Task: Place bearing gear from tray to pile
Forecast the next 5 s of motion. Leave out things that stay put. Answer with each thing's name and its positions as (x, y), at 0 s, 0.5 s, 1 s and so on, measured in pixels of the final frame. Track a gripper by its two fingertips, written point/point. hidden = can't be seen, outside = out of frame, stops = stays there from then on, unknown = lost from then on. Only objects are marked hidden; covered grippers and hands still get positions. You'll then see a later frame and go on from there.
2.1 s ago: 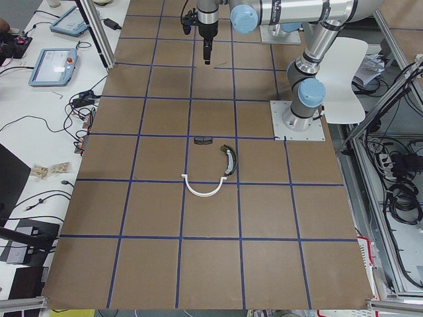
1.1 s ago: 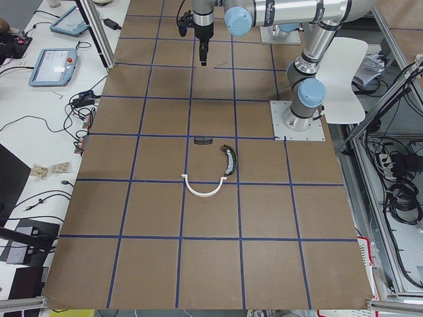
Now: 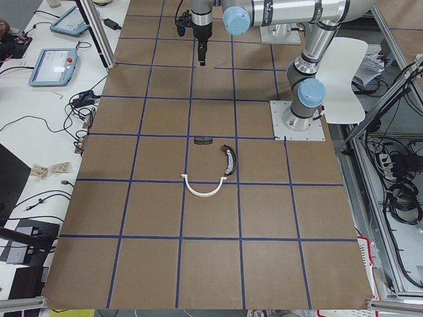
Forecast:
robot's right gripper: outside outside outside outside outside outside outside outside (189, 24)/(189, 22) (196, 60)/(196, 58) (203, 72)/(203, 68)

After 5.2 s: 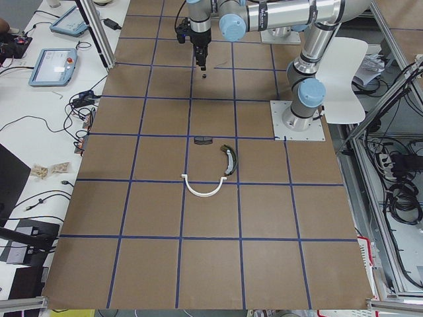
small black bearing gear: (204, 76) (204, 76) (204, 76) (204, 76) (204, 76) (204, 76) (204, 76) (202, 77) (195, 82) (185, 97) (187, 121)
robot's left gripper: (204, 71)/(206, 57) (200, 75)/(202, 62) (197, 71)/(199, 59) (198, 73)/(200, 62) (202, 79)/(203, 69) (205, 82)/(207, 72) (205, 82)/(207, 74) (205, 80)/(205, 77) (196, 80)/(197, 77) (185, 98)/(186, 95) (185, 123)/(186, 120)
robot's right gripper: (198, 65)/(196, 57) (189, 25)/(185, 16) outside outside outside outside outside outside outside outside outside

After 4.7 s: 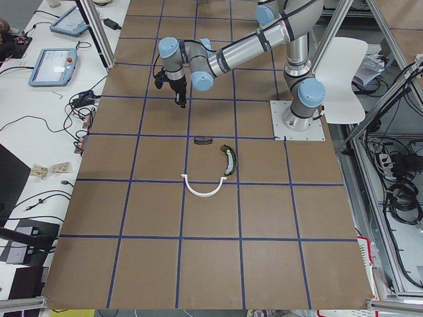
small black bearing gear: (183, 106) (189, 130) (196, 148) (202, 154) stops
small black bearing gear: hidden hidden hidden (196, 38) (208, 64) (210, 70) (211, 73) stops
robot's left gripper: (184, 108)/(185, 104) (187, 133)/(188, 129) (198, 152)/(199, 148) (204, 155)/(204, 150) (202, 157)/(204, 146) (188, 143)/(192, 128) (184, 107)/(186, 94) (191, 81)/(193, 70) (198, 75)/(199, 64) (203, 75)/(204, 65) (208, 78)/(209, 68)
robot's right gripper: outside outside (191, 6)/(189, 4) (196, 39)/(194, 37) (209, 67)/(208, 65) (202, 62)/(202, 56) (190, 21)/(191, 12) outside outside outside outside

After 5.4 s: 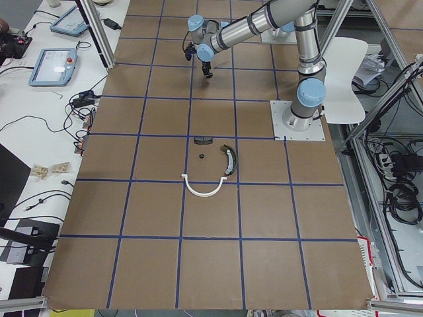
small black bearing gear: (211, 75) (211, 75) (204, 80) (194, 90) (185, 102) (188, 129) (191, 147) (195, 154) (197, 157) (198, 158) (199, 159)
robot's left gripper: (209, 78)/(210, 70) (210, 78)/(211, 72) (209, 77)/(209, 74) (197, 81)/(198, 78) (184, 104)/(185, 101) (186, 134)/(187, 130) (192, 150)/(193, 146) (196, 156)/(196, 152) (197, 158)/(198, 154) stops

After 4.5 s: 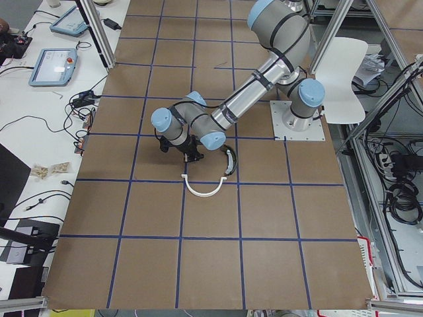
robot's left gripper: (198, 160)/(199, 155) (199, 161)/(200, 156) (200, 161)/(201, 157) (197, 164)/(198, 155) (189, 155)/(190, 141) (175, 109)/(177, 93) (181, 65)/(184, 52) (193, 54)/(197, 42) (203, 57)/(206, 45) (210, 57)/(212, 44) (210, 57)/(214, 45)

